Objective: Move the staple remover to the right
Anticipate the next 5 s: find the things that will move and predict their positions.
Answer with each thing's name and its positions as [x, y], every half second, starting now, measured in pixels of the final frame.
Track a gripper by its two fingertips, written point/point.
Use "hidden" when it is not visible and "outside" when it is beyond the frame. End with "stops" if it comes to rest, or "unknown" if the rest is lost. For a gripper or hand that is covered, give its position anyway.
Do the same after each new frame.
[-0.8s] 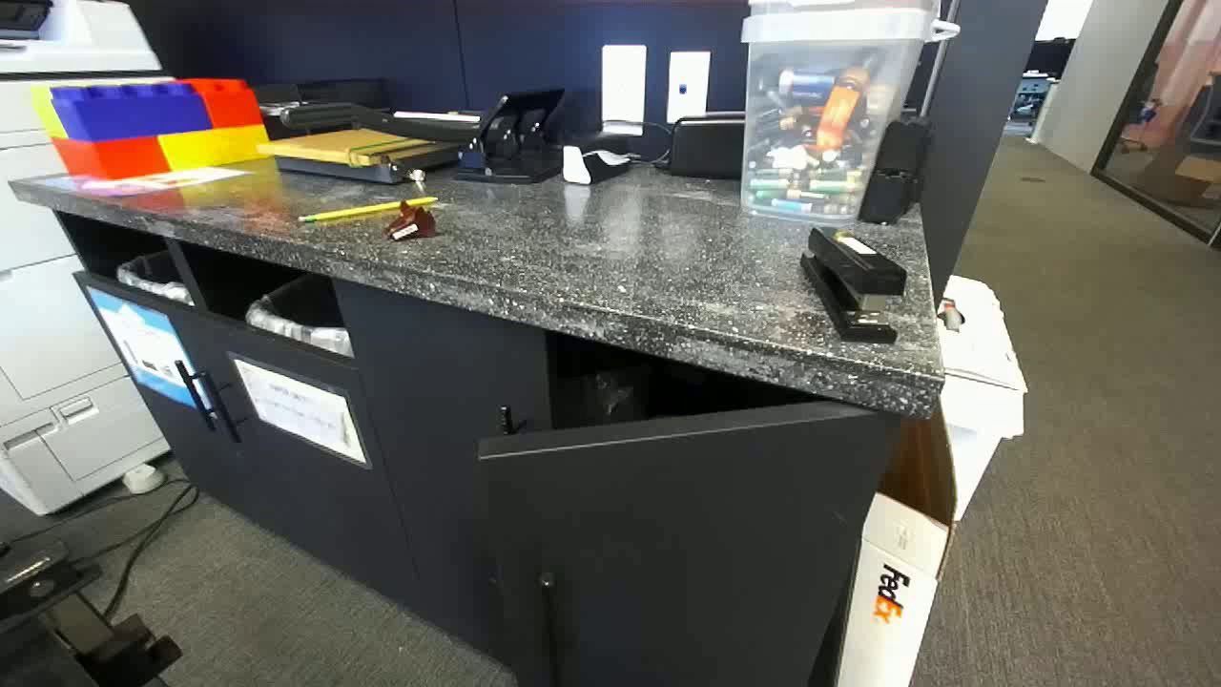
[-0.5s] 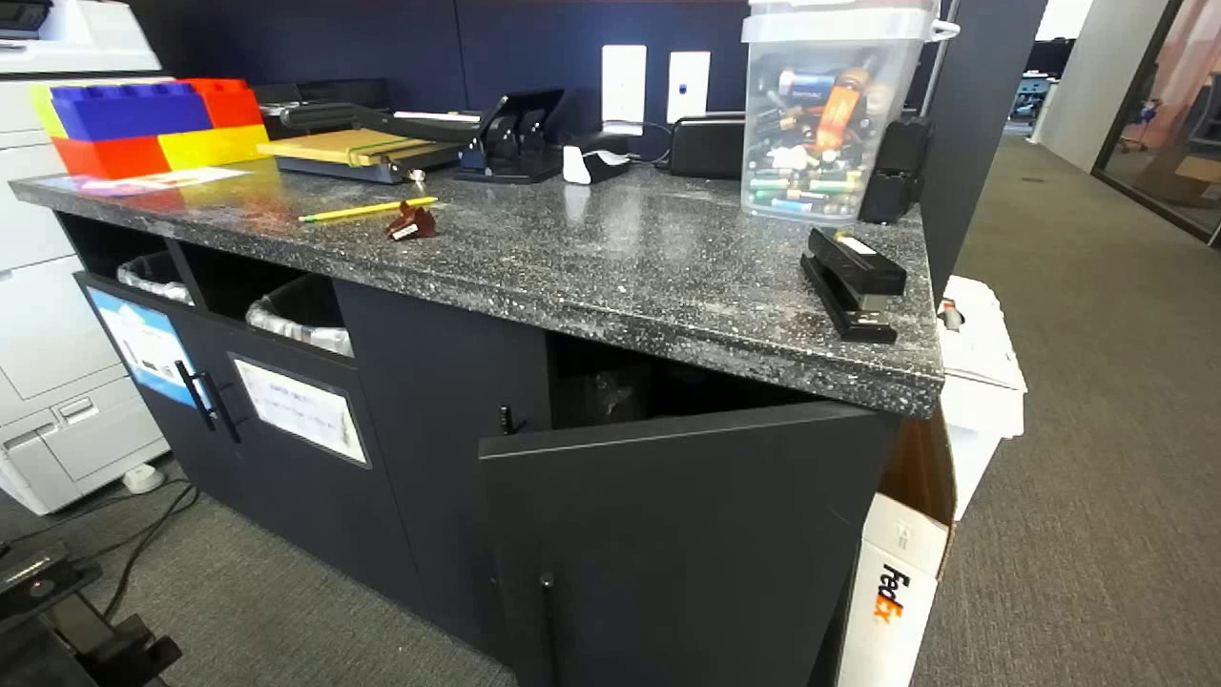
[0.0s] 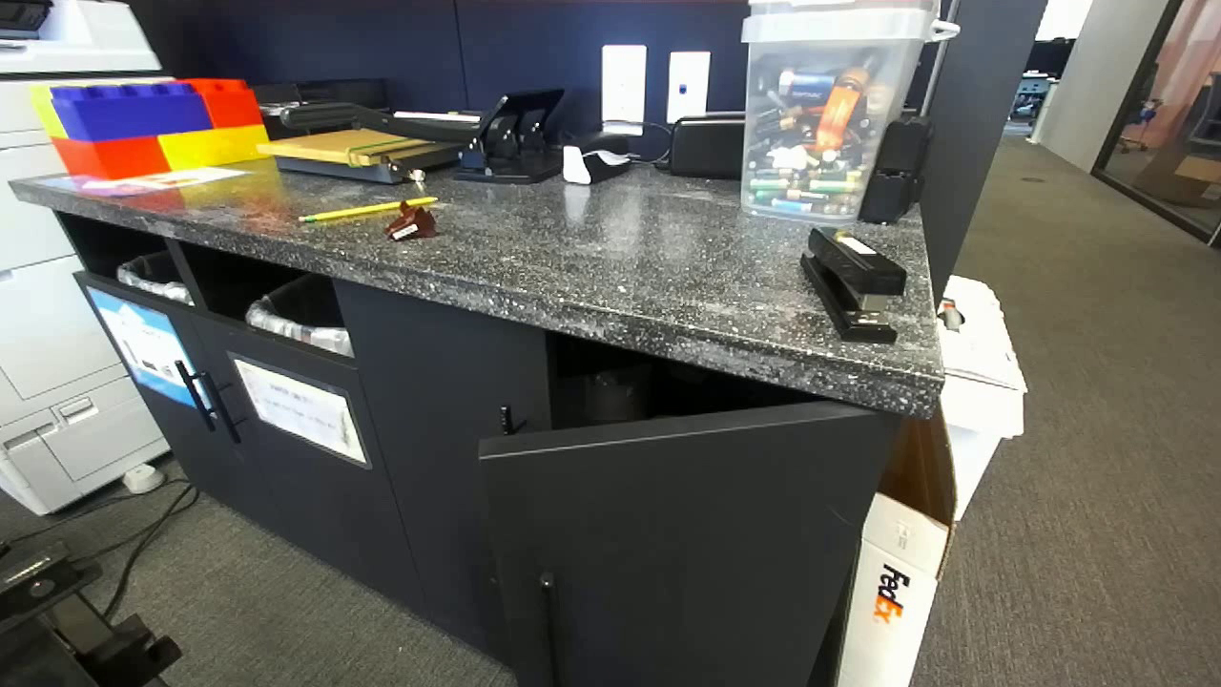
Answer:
dark red staple remover: [410, 223] [410, 223] [410, 223] [410, 223] [410, 223] [410, 223] [411, 222] [417, 221] [490, 214] [564, 208] [638, 209]
robot gripper: outside outside outside outside outside [367, 186]/[401, 192] [389, 207]/[415, 207] [415, 227]/[432, 221] [492, 218]/[508, 212] [569, 210]/[583, 203] [647, 209]/[659, 201]

